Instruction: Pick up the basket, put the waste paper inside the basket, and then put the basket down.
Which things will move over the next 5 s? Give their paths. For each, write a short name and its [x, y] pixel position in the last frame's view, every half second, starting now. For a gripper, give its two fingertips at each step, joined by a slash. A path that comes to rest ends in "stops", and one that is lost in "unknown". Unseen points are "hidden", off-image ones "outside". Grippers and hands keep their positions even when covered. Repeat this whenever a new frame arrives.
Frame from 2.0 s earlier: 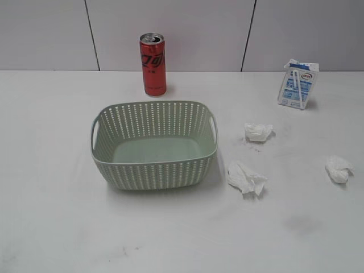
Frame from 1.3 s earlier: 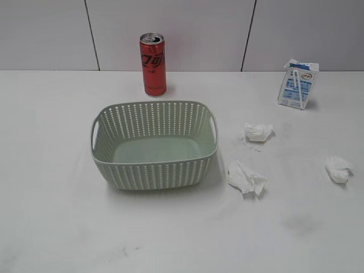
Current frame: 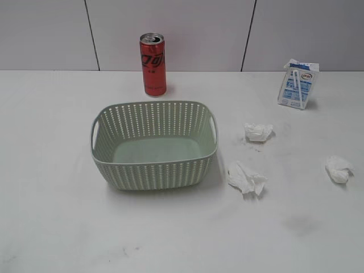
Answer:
green plastic basket: [154, 145] [154, 145] [153, 145] [151, 145] [144, 150] [137, 136] [130, 139] [131, 136] stops
crumpled white paper: [339, 169] [339, 169] [339, 169] [339, 169] [339, 169] [339, 169] [339, 169] [339, 169] [339, 169] [339, 169] [293, 130]
robot's left gripper: outside outside [71, 123]/[103, 124] [89, 149]/[114, 149] [100, 151]/[102, 151] [90, 131]/[90, 131] [82, 142]/[82, 142] [83, 139]/[83, 139] [81, 137]/[81, 137] stops
robot's right gripper: outside outside outside outside outside outside outside [341, 151]/outside [324, 167]/[357, 168] [326, 176]/[358, 176] [337, 175]/[346, 175]

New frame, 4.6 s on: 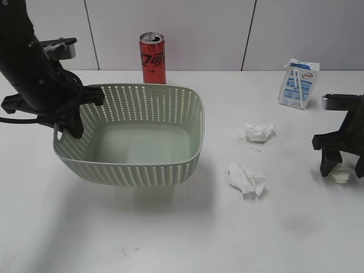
green plastic basket: [129, 135] [128, 136] [128, 137] [127, 137] [127, 136] [102, 135] [83, 136] [83, 137] [87, 135] [99, 129] [120, 130]
crumpled white paper: [339, 169] [286, 125] [234, 81] [181, 62] [129, 150] [84, 158] [66, 158] [65, 159] [70, 158] [84, 154] [102, 155]
crumpled white paper: [247, 179] [247, 179] [247, 179] [247, 179] [247, 179] [247, 179] [247, 179] [248, 179] [244, 161] [218, 97] [144, 92]
robot's left gripper: [81, 136]/[81, 136] [81, 136]/[81, 136] [80, 137]/[80, 137] [79, 138]/[79, 138] [80, 137]/[80, 137] [51, 131]/[51, 131] [35, 132]/[35, 132] [34, 134]/[34, 134] [35, 134]/[35, 134] [54, 131]/[54, 131] [73, 130]/[73, 130]
robot's right gripper: [326, 175]/[357, 176] [339, 175]/[345, 175] [308, 128]/[310, 128] [157, 59]/[159, 58] [130, 130]/[156, 114] [198, 82]/[227, 71] [228, 166]/[253, 151] [227, 193]/[251, 178] [238, 186]/[240, 185] [194, 81]/[196, 80] [126, 87]/[132, 85]

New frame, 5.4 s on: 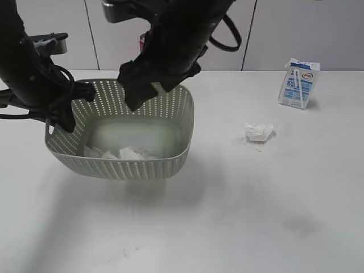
green plastic basket: [120, 130] [120, 130] [120, 130] [120, 130] [120, 130] [120, 130] [121, 132] [122, 133] [129, 129] [156, 120] [164, 130]
crumpled white paper: [101, 154] [101, 154] [101, 154] [101, 154] [101, 154] [101, 154] [102, 156] [102, 159] [109, 157] [135, 148] [144, 155]
crumpled white paper: [137, 156] [138, 156] [138, 156] [138, 156] [138, 156] [138, 156] [140, 158] [141, 159] [148, 156] [172, 144] [177, 150]
crumpled white paper: [259, 132] [259, 132] [260, 132] [261, 131] [227, 103] [174, 63] [165, 96] [155, 129] [156, 142] [178, 131] [181, 139]
robot's left gripper: [73, 130]/[73, 130] [73, 130]/[73, 130] [73, 130]/[73, 130] [73, 130]/[73, 130] [73, 130]/[73, 130] [73, 129]/[73, 129] [73, 131]/[73, 131] [74, 135]/[74, 135] [78, 136]/[78, 136] [109, 132]/[109, 132] [119, 137]/[119, 137]
robot's right gripper: [133, 105]/[163, 90] [241, 75]/[271, 72] [245, 134]/[272, 132] [241, 139]/[267, 137] [250, 125]/[252, 124] [159, 68]/[161, 68] [132, 99]/[162, 90] [252, 47]/[280, 45] [355, 32]/outside outside outside

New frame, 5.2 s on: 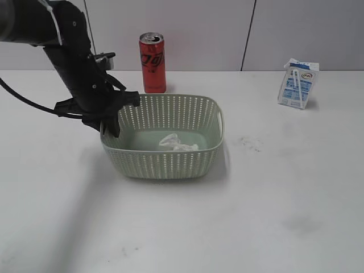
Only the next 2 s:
robot's left gripper: [117, 137]/[120, 136] [90, 120]/[126, 115] outside outside outside

